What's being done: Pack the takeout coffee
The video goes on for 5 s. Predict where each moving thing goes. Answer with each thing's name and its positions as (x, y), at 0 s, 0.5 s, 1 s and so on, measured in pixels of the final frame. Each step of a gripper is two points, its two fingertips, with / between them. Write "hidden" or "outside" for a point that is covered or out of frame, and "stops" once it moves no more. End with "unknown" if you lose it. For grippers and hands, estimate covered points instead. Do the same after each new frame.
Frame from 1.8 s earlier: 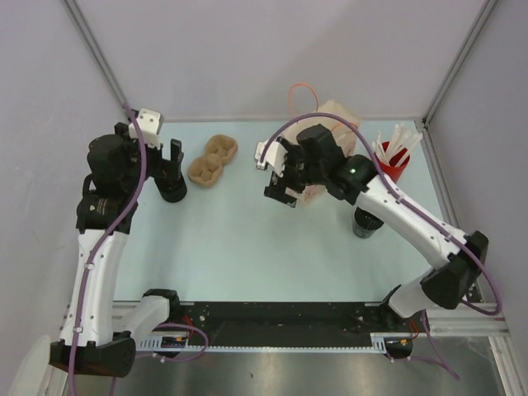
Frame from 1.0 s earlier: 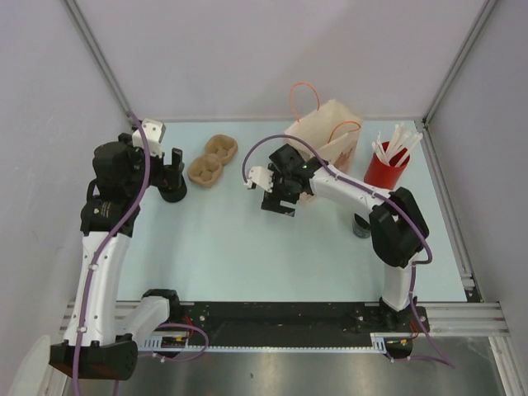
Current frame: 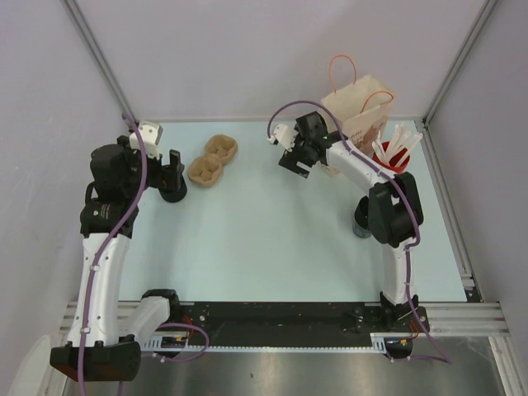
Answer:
robot's left gripper: (150, 156)/(182, 165) (151, 161)/(182, 174) (159, 194)/(188, 209) stops
robot's right gripper: (299, 170)/(309, 147) (315, 170)/(331, 140) (361, 196)/(375, 181) (358, 200)/(366, 193) (357, 210)/(364, 204) (358, 215)/(362, 211) (360, 214)/(362, 212) (361, 214)/(363, 213) (362, 213)/(362, 213) (363, 210)/(363, 210) (365, 204)/(365, 204)

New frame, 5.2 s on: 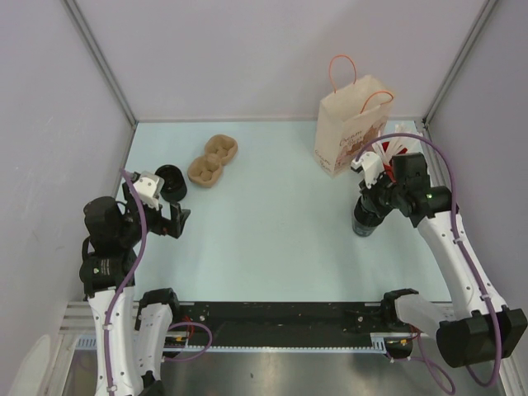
dark translucent cup: (374, 205) (385, 188) (340, 183) (286, 188) (277, 200) (276, 208) stops
robot's left gripper: (160, 197)/(189, 209) (159, 197)/(188, 209) (156, 196)/(186, 207) (147, 198)/(178, 205) (143, 197)/(175, 204) (144, 198)/(175, 205) (143, 198)/(175, 205) (144, 198)/(175, 205) (147, 199)/(177, 205) (134, 189)/(164, 193) (131, 181)/(161, 183)
robot's right gripper: (367, 203)/(367, 203) (377, 191)/(377, 191) (350, 174)/(350, 174) (283, 194)/(283, 194) (267, 210)/(267, 210) (267, 214)/(267, 214) (267, 217)/(267, 217) (267, 219)/(269, 213) (270, 207)/(282, 177) (313, 190)/(332, 164) (301, 216)/(313, 189)

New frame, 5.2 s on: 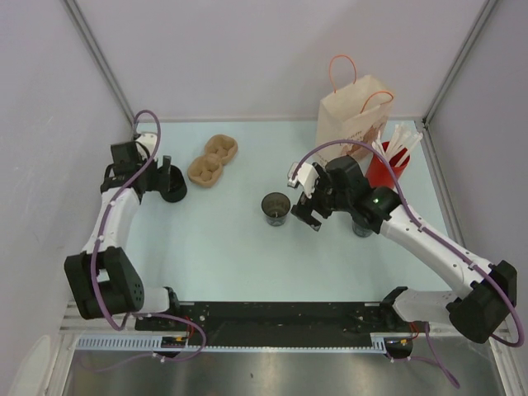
black cup lid: (168, 177) (168, 177) (168, 176) (166, 176) (169, 176) (172, 171) (180, 174) (208, 207) (236, 240) (238, 245) (241, 241)
robot's left gripper: (137, 179)/(165, 181) (142, 177)/(165, 179) (147, 173)/(164, 174) (151, 174)/(162, 174) (157, 174)/(160, 174) (159, 172)/(160, 172) (171, 167)/(172, 168) (221, 207)/(221, 208) (242, 233)/(242, 234) (245, 239)/(245, 240) (245, 236)/(245, 241)
robot's right gripper: (299, 217)/(311, 189) (299, 217)/(312, 190) (300, 218)/(312, 190) (300, 218)/(312, 191) (300, 218)/(312, 190) (301, 218)/(313, 190) (299, 222)/(307, 191) (281, 243)/(274, 210) (262, 266)/(250, 234) (248, 254)/(244, 235) (245, 251)/(244, 247)

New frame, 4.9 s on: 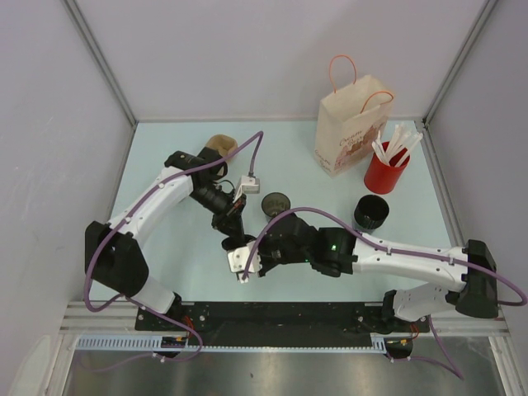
black cup lid: (238, 244) (252, 231) (263, 230) (265, 232) (264, 235) (263, 239) (263, 239) (264, 239) (269, 236) (272, 224) (274, 221)
robot's left gripper: (244, 239)/(244, 240) (234, 210)/(240, 228) (224, 189)/(228, 217) (242, 202)/(240, 236) (253, 207)/(247, 237) (261, 224)/(254, 245) (263, 232)/(258, 247) (262, 238)/(260, 244) (263, 235)/(262, 241) (269, 221)/(269, 223) (272, 218)/(271, 220)
robot's right gripper: (245, 250)/(244, 247) (250, 251)/(249, 247) (269, 240)/(268, 236) (274, 238)/(273, 235) (271, 246)/(269, 244) (271, 246)/(270, 243) (271, 245)/(270, 242) (272, 245)/(270, 241) (284, 226)/(284, 195) (293, 244)/(287, 217) (283, 251)/(277, 234)

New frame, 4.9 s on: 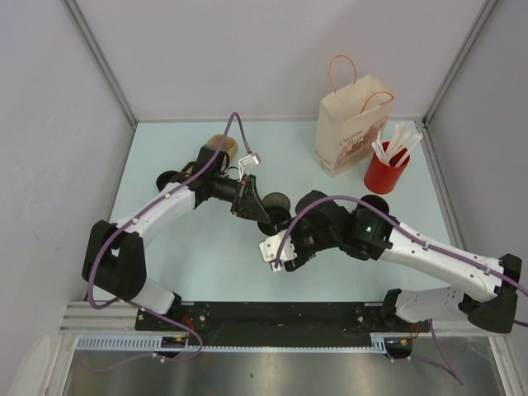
black cup lid: (274, 221) (273, 221) (273, 222) (273, 222) (273, 225) (282, 196) (274, 181) (275, 186) (275, 207) stops
robot's left gripper: (272, 219)/(271, 221) (272, 218)/(272, 220) (272, 219)/(271, 221) (271, 217)/(270, 220) (259, 198)/(257, 207) (235, 167)/(241, 181) (213, 152)/(230, 174) (208, 159)/(226, 180) (197, 164)/(218, 181) stops
robot's right gripper: (286, 251)/(279, 232) (280, 242)/(276, 231) (278, 234)/(276, 230) (275, 232)/(275, 232) (278, 238)/(278, 238) (284, 213)/(284, 213) (270, 181)/(270, 181) (274, 192)/(274, 192) (274, 216)/(274, 216) (273, 209)/(273, 209) (277, 208)/(277, 208)

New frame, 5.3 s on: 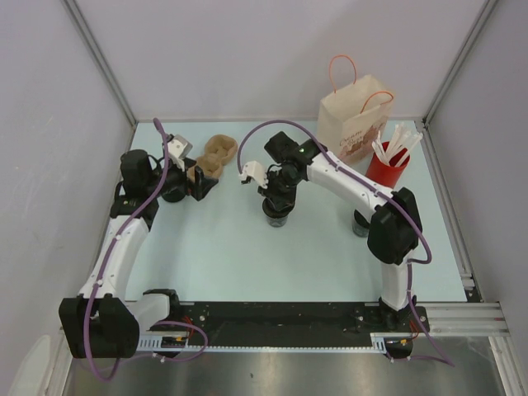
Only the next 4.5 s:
robot's left gripper: (197, 162)/(217, 179) (197, 163)/(217, 179) (197, 163)/(217, 179) (197, 163)/(217, 179) (197, 163)/(217, 179) (197, 163)/(217, 179) (198, 163)/(218, 179) (216, 171)/(232, 186) (249, 172)/(262, 183) (264, 189)/(274, 198)
robot's right gripper: (277, 208)/(277, 208) (274, 213)/(274, 213) (274, 213)/(274, 213) (274, 213)/(274, 213) (275, 214)/(275, 213) (275, 216)/(276, 210) (277, 215)/(277, 209) (288, 201)/(293, 174) (306, 205)/(315, 182) (308, 208)/(317, 184)

